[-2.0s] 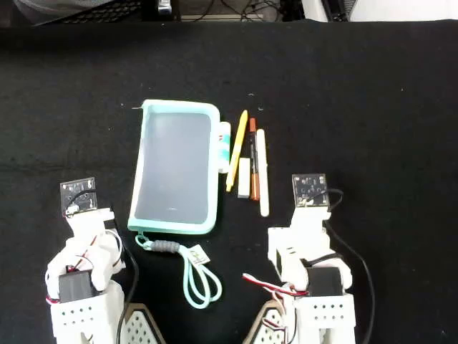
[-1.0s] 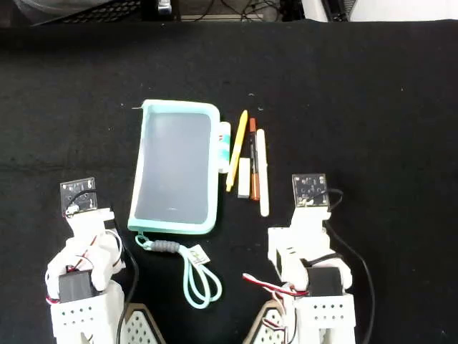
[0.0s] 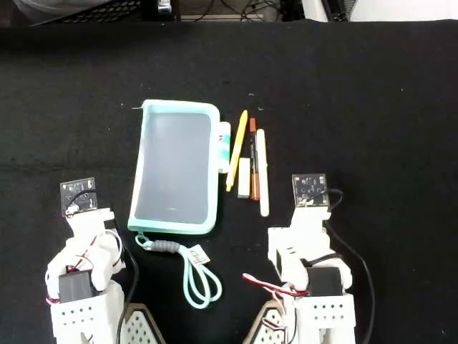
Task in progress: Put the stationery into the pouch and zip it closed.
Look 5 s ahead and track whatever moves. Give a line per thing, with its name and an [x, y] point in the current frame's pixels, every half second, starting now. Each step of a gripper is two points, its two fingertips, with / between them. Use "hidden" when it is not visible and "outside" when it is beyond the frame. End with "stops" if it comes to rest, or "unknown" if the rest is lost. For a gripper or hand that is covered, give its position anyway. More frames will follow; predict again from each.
left gripper: [99, 231]/[104, 229] [99, 231]/[104, 229] [99, 231]/[104, 229] [99, 231]/[104, 229] [99, 231]/[104, 229] [99, 231]/[104, 229] [82, 235]/[88, 233] [50, 243]/[55, 240] [53, 241]/[58, 237] stops
right gripper: [299, 229]/[305, 229] [299, 229]/[305, 229] [281, 197]/[301, 195] [233, 216]/[253, 202] [189, 261]/[205, 235] [177, 254]/[192, 221] [175, 257]/[192, 226] [172, 258]/[185, 232] [174, 253]/[182, 238] [188, 256]/[194, 246] [205, 256]/[211, 248]

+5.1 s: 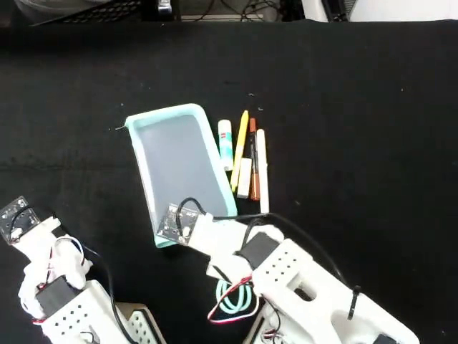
mint mesh zipper pouch: [181, 174] [180, 173] [179, 173] [188, 161] [183, 147] [186, 143] [186, 142] [185, 140] [184, 139] stops
left gripper: [53, 241]/[58, 237] [53, 241]/[58, 237] [53, 241]/[58, 237] [75, 187]/[91, 183] [111, 175]/[142, 172] [126, 183]/[156, 183] [129, 186]/[159, 187] [136, 185]/[165, 188] [140, 184]/[169, 189] [136, 181]/[165, 186] [131, 182]/[162, 186]
right gripper: [209, 257]/[215, 248] [205, 257]/[211, 248] [195, 254]/[201, 246] [201, 223]/[208, 215] [187, 196]/[194, 189] stops

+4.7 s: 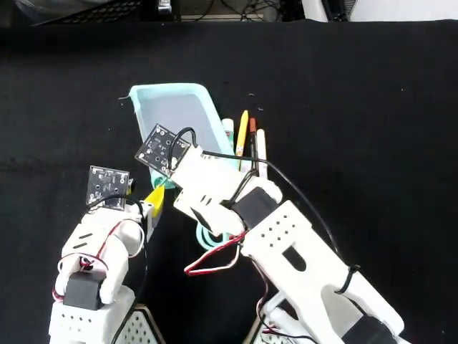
mint mesh zipper pouch: [182, 135] [183, 136] [185, 138] [183, 137] [180, 136] [176, 135] [164, 145] [151, 155] [144, 159] [151, 160] [152, 159]
left gripper: [134, 180]/[163, 185] [129, 184]/[161, 186] [124, 188]/[158, 187] [125, 186]/[154, 186] [130, 182]/[148, 182] [136, 177]/[142, 178] [113, 171]/[119, 172] [90, 165]/[96, 165] [89, 154]/[94, 155] [97, 147]/[103, 148] [107, 148]/[112, 149]
right gripper: [187, 192]/[194, 185] [187, 193]/[195, 186] [188, 194]/[195, 187] [188, 194]/[195, 187] [188, 194]/[195, 187] [188, 194]/[195, 187] [195, 185]/[202, 178] [202, 176]/[209, 169] [206, 166]/[213, 158] [208, 165]/[215, 157] [220, 160]/[227, 153]

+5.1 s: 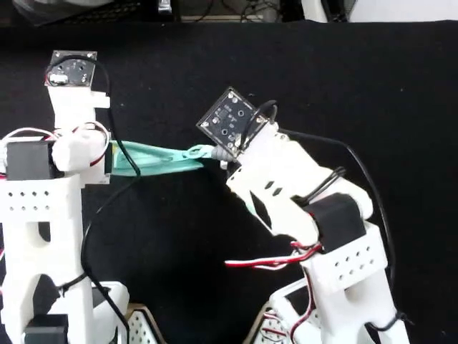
mint mesh zipper pouch: [152, 158] [149, 156] [146, 155] [143, 153] [143, 147] [143, 149] [147, 153] [148, 150] stops
left gripper: [109, 148]/[114, 149] [105, 147]/[110, 148] [101, 146]/[106, 147] [97, 145]/[102, 146] [98, 138]/[104, 139] [97, 139]/[103, 140] [100, 147]/[106, 148] stops
right gripper: [223, 159]/[230, 151] [237, 153]/[245, 145] [250, 146]/[259, 138] [264, 140]/[273, 131] [244, 175]/[253, 167] [220, 198]/[233, 185] [223, 203]/[249, 176] [235, 161]/[259, 148] [231, 134]/[256, 128] [222, 139]/[247, 131] [219, 139]/[243, 132]

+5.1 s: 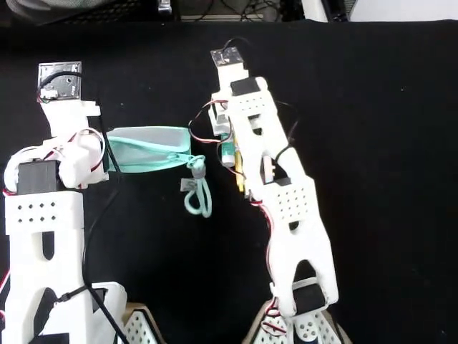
green and white glue stick: [227, 142] [228, 153] [224, 156] [223, 158] [236, 160] [258, 164] [280, 168] [308, 176] hidden [357, 183] hidden
yellow pen: [238, 151] [236, 164] hidden hidden hidden hidden [286, 183] [311, 188] [325, 183] [332, 182] [334, 186]
white pen: [268, 171] [276, 169] [280, 168] stops
right gripper: [219, 139]/[243, 132] [216, 150]/[239, 140] [215, 153]/[233, 145] [214, 154]/[230, 147] [227, 156]/[243, 149] [248, 159]/[264, 152] [270, 162]/[286, 155] [299, 169]/[316, 161] [318, 165]/[340, 156] [330, 162]/[359, 151] [340, 167]/[367, 155]

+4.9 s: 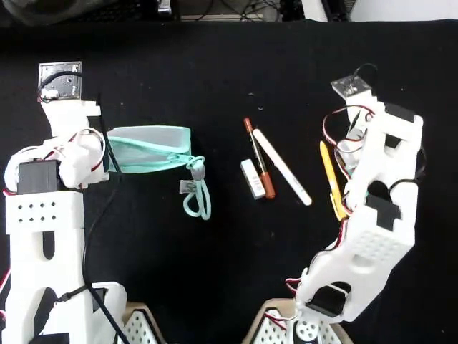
green and white glue stick: hidden hidden hidden hidden [355, 164] [350, 148] [345, 132] [256, 135] [162, 140] [145, 135] [135, 153]
right gripper: [340, 166]/[368, 155] [339, 168]/[366, 156] [340, 166]/[361, 156] [343, 165]/[359, 157] [343, 157]/[357, 150] [340, 141]/[356, 134] [336, 124]/[354, 118] [242, 126]/[259, 114] [142, 129]/[158, 112] [124, 124]/[140, 107] [112, 143]/[127, 125]

